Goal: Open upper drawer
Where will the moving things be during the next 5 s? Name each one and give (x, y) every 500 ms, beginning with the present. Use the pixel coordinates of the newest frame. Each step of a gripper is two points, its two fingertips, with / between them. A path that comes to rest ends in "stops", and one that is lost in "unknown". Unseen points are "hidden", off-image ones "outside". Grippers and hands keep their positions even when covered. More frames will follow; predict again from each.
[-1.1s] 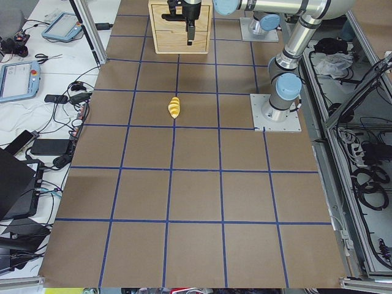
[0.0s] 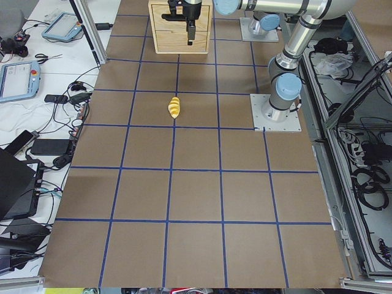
wooden drawer with black handle: (180, 16) (180, 16) (180, 16) (180, 16) (180, 16) (180, 16) (180, 17) (180, 18) (180, 22) (180, 27) (180, 32)
gripper: (189, 45)/(191, 40) (187, 40)/(188, 36) (184, 35)/(185, 31) (181, 32)/(181, 28) (178, 29)/(178, 26) (178, 30)/(178, 26) (178, 34)/(178, 30) (179, 38)/(179, 34) (179, 44)/(179, 39) (177, 50)/(177, 46) (177, 56)/(177, 51)

